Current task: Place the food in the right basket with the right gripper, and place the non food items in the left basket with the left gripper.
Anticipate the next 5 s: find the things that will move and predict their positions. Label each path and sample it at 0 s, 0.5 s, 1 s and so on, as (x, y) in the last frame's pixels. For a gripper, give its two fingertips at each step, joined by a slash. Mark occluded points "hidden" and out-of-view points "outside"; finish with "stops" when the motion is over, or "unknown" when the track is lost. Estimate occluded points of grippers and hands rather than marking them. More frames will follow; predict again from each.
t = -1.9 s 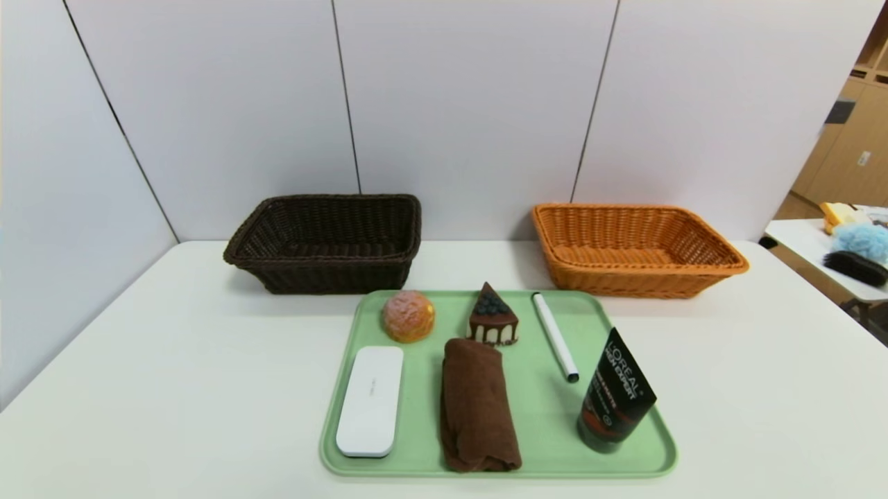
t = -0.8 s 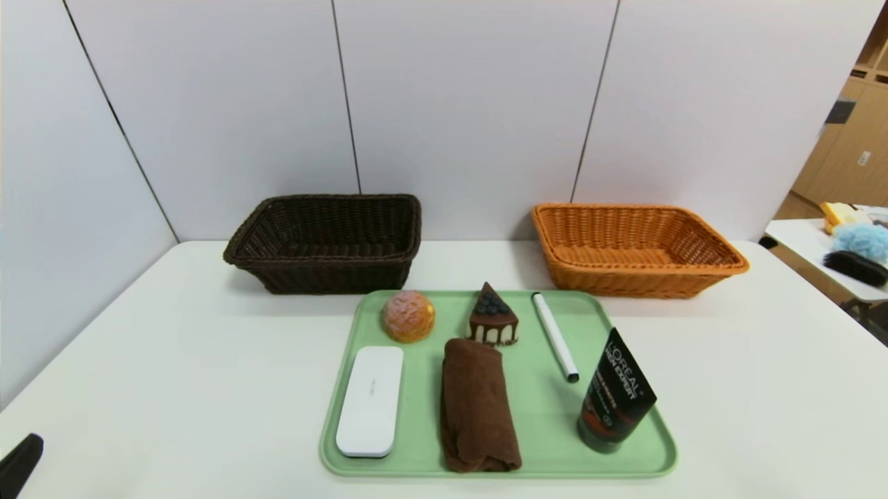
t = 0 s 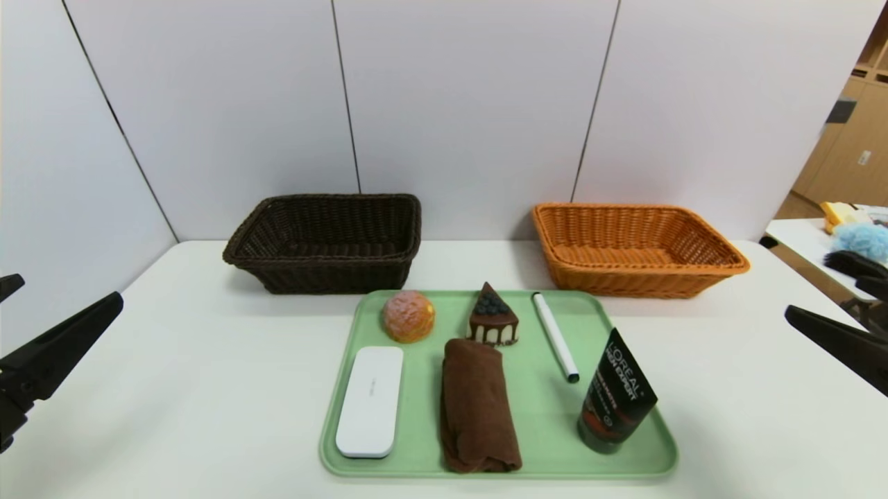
black L'Oreal tube: (615, 394) (615, 394) (615, 394) (615, 394) (615, 394) (613, 389) (609, 375) (605, 363) (605, 363) (604, 362) (602, 355)
robot's left gripper: (20, 290)/(111, 305) (40, 294)/(128, 308) (42, 296)/(131, 310) (45, 302)/(133, 315) (52, 315)/(139, 329) (53, 327)/(140, 342) (52, 334)/(138, 348) (48, 336)/(136, 352) (40, 347)/(128, 364) (34, 354)/(123, 372) (33, 354)/(122, 372)
robot's right gripper: (797, 323)/(862, 295) (671, 258)/(729, 240) (596, 253)/(660, 252) (572, 321)/(638, 310) (592, 375)/(659, 355) (602, 412)/(669, 386) (588, 407)/(654, 382) (583, 397)/(648, 373) (593, 393)/(658, 364) (567, 377)/(625, 346) (571, 369)/(610, 348)

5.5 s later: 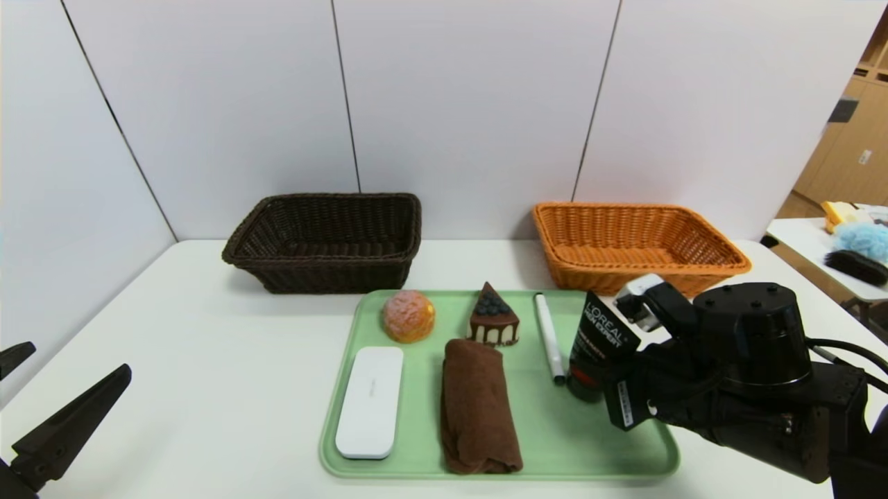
black L'Oreal tube: (599, 348) (581, 292) (563, 236) (460, 176) (409, 197) (380, 231) stops
robot's left gripper: (33, 357)/(122, 375) (30, 357)/(119, 376) (29, 359)/(119, 378) (31, 366)/(120, 385) (29, 365)/(118, 385) (28, 368)/(117, 388) (27, 369)/(116, 389) (25, 369)/(115, 389) (25, 375)/(115, 396) (26, 367)/(116, 387) (55, 331)/(140, 345)
robot's right gripper: (587, 365)/(601, 358) (591, 354)/(605, 347) (564, 263)/(577, 256) (460, 174)/(473, 169) (380, 185)/(392, 181) (378, 206)/(382, 204) (383, 191)/(384, 190) (429, 108)/(431, 107) (515, 154)/(517, 154) (584, 282)/(585, 282) (573, 317)/(574, 316)

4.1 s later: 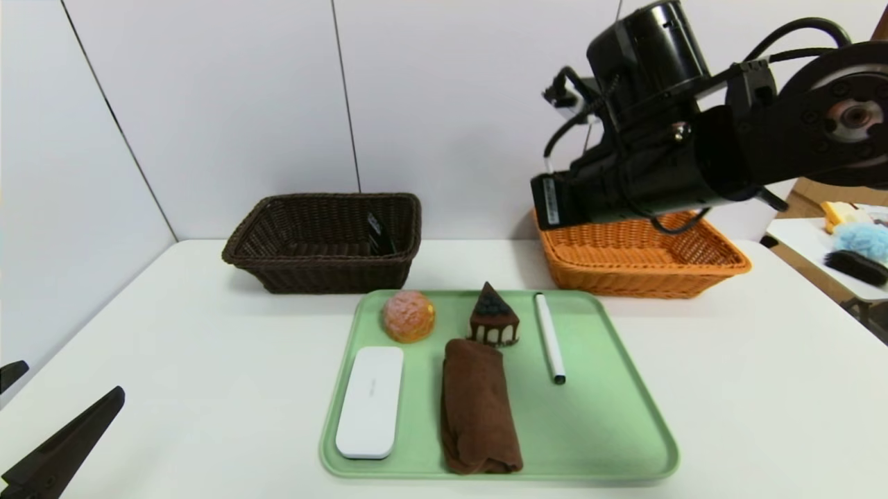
white marker pen: (549, 338) (549, 338) (549, 338) (549, 338) (549, 338) (554, 339) (555, 340) (555, 340) (555, 340) (556, 340) (542, 320)
robot's left gripper: (25, 376)/(115, 397) (29, 356)/(118, 375) (65, 314)/(149, 326) (103, 301)/(181, 309) (119, 304)/(195, 311) (120, 305)/(196, 313) (120, 308)/(196, 316) stops
robot's right gripper: (542, 195)/(544, 194) (585, 299)/(587, 299) (569, 322)/(571, 322) (560, 330)/(561, 330) (552, 331)/(554, 331) (551, 334)/(553, 333) (543, 316)/(554, 315) (535, 328)/(579, 324) (534, 338)/(587, 334) (550, 332)/(561, 331) (543, 315)/(548, 314)

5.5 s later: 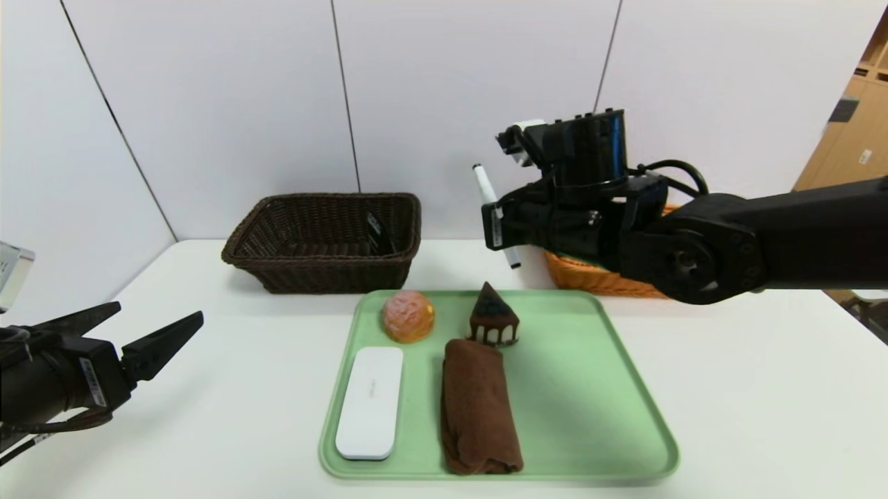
white marker pen: (497, 216) (452, 191) (408, 165) (387, 170) (382, 196) (379, 212) (380, 218) (381, 225) stops
robot's right gripper: (498, 215)/(503, 213) (452, 183)/(457, 182) (413, 159)/(418, 157) (386, 167)/(391, 165) (378, 175)/(383, 173) (362, 184)/(395, 166) (371, 162)/(420, 139) (429, 125)/(489, 109) (493, 204)/(560, 195) (489, 266)/(555, 259) (474, 301)/(536, 294)

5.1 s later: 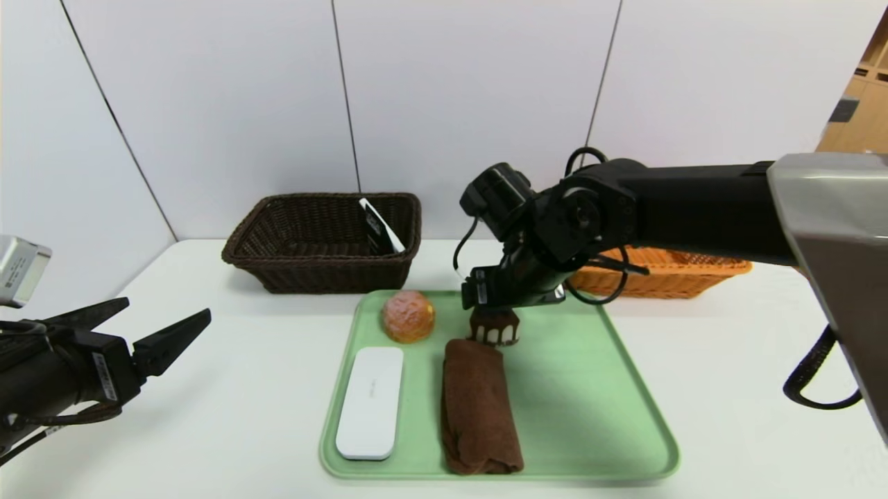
chocolate cake slice: (493, 317) (495, 317) (495, 313) (508, 207) (654, 122) (696, 159) (694, 205) (680, 230) (673, 238) (660, 252) (660, 254)
robot's right gripper: (473, 305)/(534, 298) (474, 317)/(516, 312) (481, 310)/(510, 307) (495, 201)/(527, 201) (644, 112)/(677, 112) (691, 163)/(724, 163) (680, 205)/(710, 207) (663, 228)/(691, 229) (658, 233)/(691, 234) (650, 228)/(700, 229) (572, 169)/(631, 167)

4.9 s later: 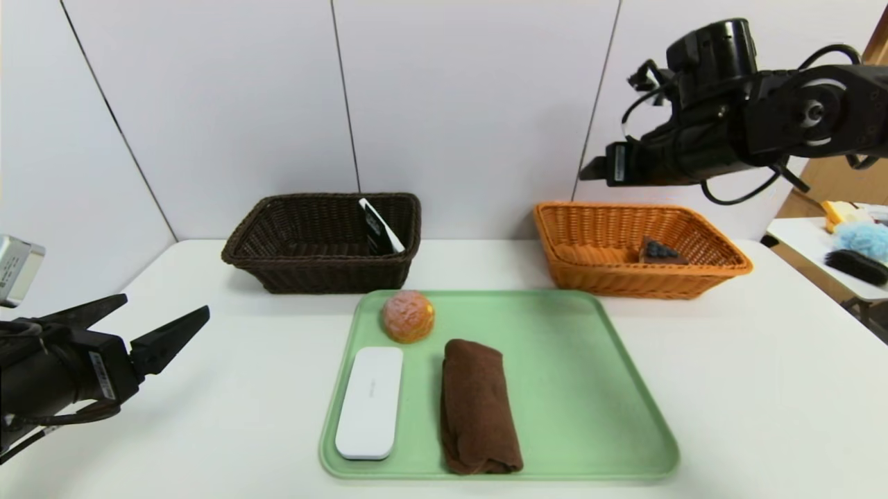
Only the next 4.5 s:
round sugared bun: (408, 316) (408, 316) (408, 316) (408, 316) (408, 316) (407, 310) (402, 292) (398, 274) (447, 231) (570, 159)
robot's right gripper: (589, 176)/(646, 174) (469, 203)/(537, 205) (405, 277)/(476, 271) (380, 310)/(447, 299) (377, 319)/(440, 308) (378, 317)/(435, 307) (398, 315)/(419, 312) (400, 288)/(415, 285) (443, 220)/(459, 217) (587, 151)/(601, 150)

